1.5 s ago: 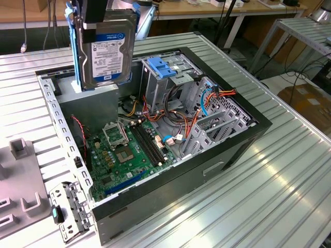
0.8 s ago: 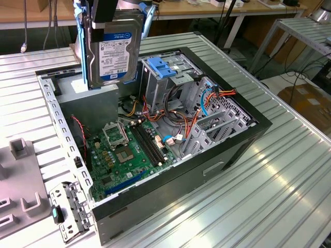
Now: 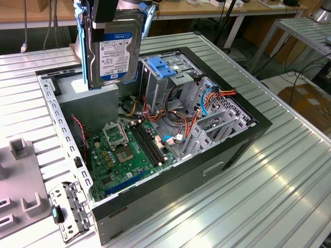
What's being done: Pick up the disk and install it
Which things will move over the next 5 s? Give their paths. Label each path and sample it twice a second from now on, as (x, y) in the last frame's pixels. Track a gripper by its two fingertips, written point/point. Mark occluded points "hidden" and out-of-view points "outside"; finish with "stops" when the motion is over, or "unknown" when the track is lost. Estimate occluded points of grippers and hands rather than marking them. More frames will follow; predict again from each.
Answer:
hard disk in blue caddy: (111, 49) (116, 52) (120, 55) (125, 58) (129, 61) (133, 62) (136, 63) (139, 64) (143, 66) (148, 71) (155, 72)
gripper: (93, 33)/(99, 42) (94, 35)/(100, 44) (97, 38)/(103, 48) (103, 45)/(109, 55) (109, 46)/(116, 56) (116, 46)/(123, 55) (117, 43)/(124, 52) (120, 46)/(127, 56) (124, 50)/(132, 60) (129, 55)/(137, 65) (135, 57)/(143, 67)

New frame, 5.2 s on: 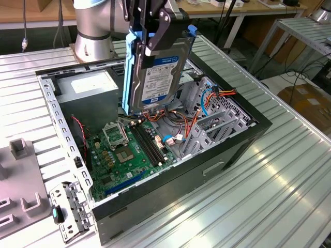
hard disk in blue caddy: (157, 73) (165, 72) (171, 72) (173, 74) (175, 75) (177, 77) (179, 78) (181, 78) (182, 77) (184, 77) (186, 78)
gripper: (139, 57)/(147, 67) (150, 56)/(158, 66) (156, 56)/(164, 66) (159, 60)/(168, 69) (162, 63)/(171, 73) (163, 63)/(172, 73) (163, 63)/(172, 73) (163, 63)/(172, 73) (166, 62)/(175, 72) (169, 62)/(178, 71) (170, 62)/(179, 72)

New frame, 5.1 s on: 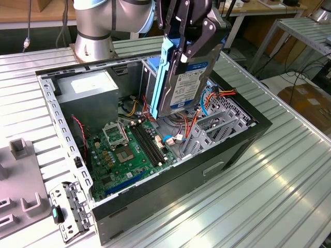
hard disk in blue caddy: (187, 78) (187, 79) (188, 80) (189, 81) (193, 80) (197, 79) (200, 78) (205, 77) (209, 77) (215, 78) (220, 78)
gripper: (171, 63)/(180, 72) (172, 64)/(181, 74) (172, 64)/(181, 74) (173, 66)/(183, 75) (178, 65)/(187, 75) (183, 64)/(192, 73) (187, 63)/(196, 72) (190, 63)/(200, 72) (196, 63)/(206, 72) (201, 64)/(211, 73) (208, 63)/(218, 72)

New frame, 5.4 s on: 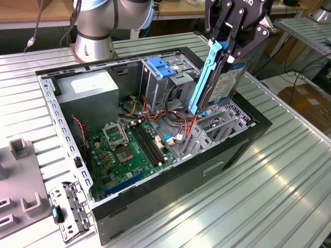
hard disk in blue caddy: (223, 77) (227, 79) (227, 82) (229, 84) (229, 87) (229, 89) (229, 92) (228, 94) stops
gripper: (212, 62)/(221, 71) (217, 64)/(226, 73) (218, 68)/(228, 76) (220, 70)/(230, 78) (221, 73)/(231, 82) (222, 75)/(232, 84) (222, 79)/(231, 87) (221, 82)/(230, 90) stops

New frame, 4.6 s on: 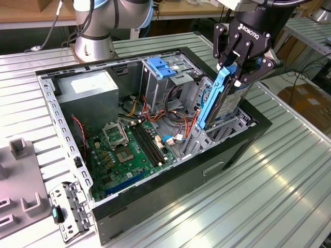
hard disk in blue caddy: (227, 96) (227, 96) (225, 98) (221, 106) (216, 117) (211, 128) (209, 133) stops
gripper: (220, 83)/(229, 92) (220, 83)/(229, 92) (218, 87)/(227, 96) (218, 88)/(226, 97) (217, 87)/(228, 98) (216, 88)/(227, 99) (216, 93)/(224, 101) (219, 100)/(220, 100) (218, 105)/(218, 105) stops

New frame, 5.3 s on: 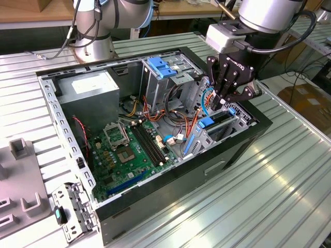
gripper: (217, 107)/(217, 107) (218, 106)/(218, 106) (219, 106)/(219, 106) (220, 106)/(220, 106) (222, 105)/(223, 105) (222, 105)/(223, 105) (222, 105)/(223, 105) (222, 105)/(223, 105) (222, 105)/(223, 105) (223, 102)/(224, 102) (223, 100)/(224, 100)

